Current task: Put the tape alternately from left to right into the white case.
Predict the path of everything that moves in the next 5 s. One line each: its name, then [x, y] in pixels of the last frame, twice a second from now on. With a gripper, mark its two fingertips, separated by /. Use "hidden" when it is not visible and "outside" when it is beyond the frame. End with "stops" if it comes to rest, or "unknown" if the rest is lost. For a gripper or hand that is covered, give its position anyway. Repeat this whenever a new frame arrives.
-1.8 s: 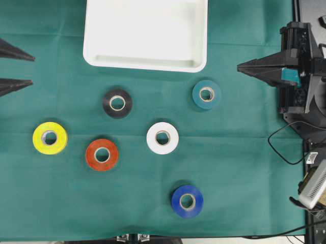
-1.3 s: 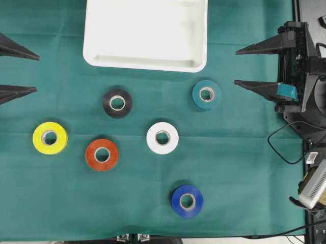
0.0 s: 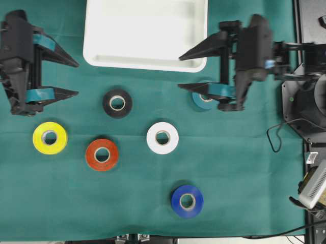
robot's right gripper: [178, 89]/[180, 56] [165, 95]/[167, 64] [164, 95]/[167, 64] [167, 107]/[168, 75] [181, 129]/[177, 97] [195, 153]/[187, 121] [199, 161]/[191, 130] [197, 177]/[188, 147] [192, 192]/[184, 162] [188, 200]/[180, 172] [187, 208]/[178, 180]

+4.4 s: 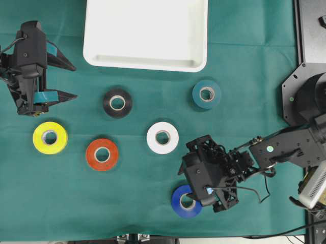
blue tape roll: [187, 201] [187, 201] [187, 201] [187, 201] [188, 201] [183, 194] [176, 185] [165, 151] [154, 110] [158, 69] [170, 34]
robot's right gripper: [188, 200]/[180, 171] [187, 206]/[178, 178] [187, 206]/[179, 179] [183, 198]/[180, 189] [183, 198]/[181, 189] [184, 200]/[181, 190] [174, 185]/[172, 175] [159, 145]/[159, 135] [152, 100]/[154, 90] [158, 59]/[161, 50] [173, 24]/[177, 16]

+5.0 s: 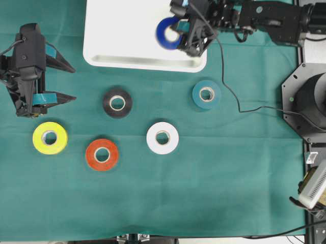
blue tape roll: [171, 34] [182, 13] [184, 9] [181, 12] [177, 14] stops
robot's left gripper: [75, 76]/[75, 95] [75, 76]/[75, 95] [77, 76]/[77, 94] [77, 76]/[77, 94] [75, 76]/[76, 95] [76, 76]/[77, 94] [76, 76]/[77, 94] [76, 76]/[76, 95] [76, 77]/[77, 95] [75, 98]/[76, 116] [87, 119]/[87, 137]
robot's right gripper: [173, 24]/[178, 16] [184, 3]/outside outside [181, 5]/outside [176, 14]/outside [167, 48]/[175, 23] [161, 81]/[165, 53] [167, 109]/[168, 81] [168, 112]/[169, 85] stops

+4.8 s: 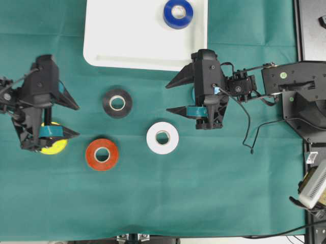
red tape roll: [102, 155] [102, 155] [102, 155] [102, 155] [102, 155] [100, 155] [98, 154] [99, 139] [101, 114] [113, 82] [135, 52]
robot's left gripper: [79, 113]/[79, 131] [95, 125]/[95, 142] [99, 133]/[101, 149] [99, 134]/[101, 150] [100, 134]/[102, 150] [99, 141]/[99, 144] [98, 141]/[99, 143] [99, 141]/[99, 144] [100, 119]/[101, 122] [114, 63]/[114, 66] [139, 34]/[140, 36]
robot's right gripper: [169, 112]/[169, 85] [171, 113]/[172, 86] [174, 114]/[175, 87] stops

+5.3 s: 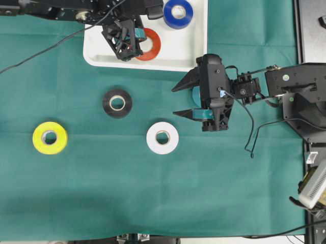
robot's left gripper: [146, 32]/[147, 35] [146, 32]/[147, 35] [144, 25]/[148, 41] [144, 25]/[148, 41] [134, 40]/[137, 57] [121, 72]/[121, 90] [106, 88]/[105, 106] [103, 88]/[102, 106] stops
robot's right gripper: [175, 115]/[175, 89] [175, 115]/[175, 89] [175, 116]/[175, 89] [175, 115]/[175, 89] [175, 115]/[175, 89] [175, 116]/[175, 89] [178, 117]/[178, 90] [178, 117]/[178, 90] [182, 116]/[182, 90] [202, 113]/[205, 88] [209, 114]/[212, 90]

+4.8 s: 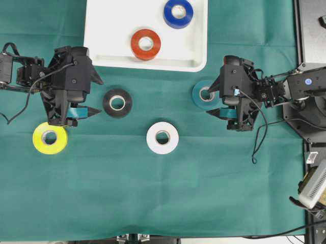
teal tape roll: [206, 95] [206, 95] [206, 95] [206, 95] [205, 93] [209, 87] [209, 84] [194, 59] [168, 25] [157, 12] [152, 5]
robot's right gripper: [208, 114]/[212, 90] [206, 115]/[210, 92] [203, 115]/[208, 92] [200, 115]/[205, 92] [202, 106]/[203, 98] [206, 102]/[208, 93] [206, 99]/[208, 90] [188, 74]/[190, 65] [159, 40]/[162, 31] [148, 25]/[152, 18] [144, 16]/[149, 8]

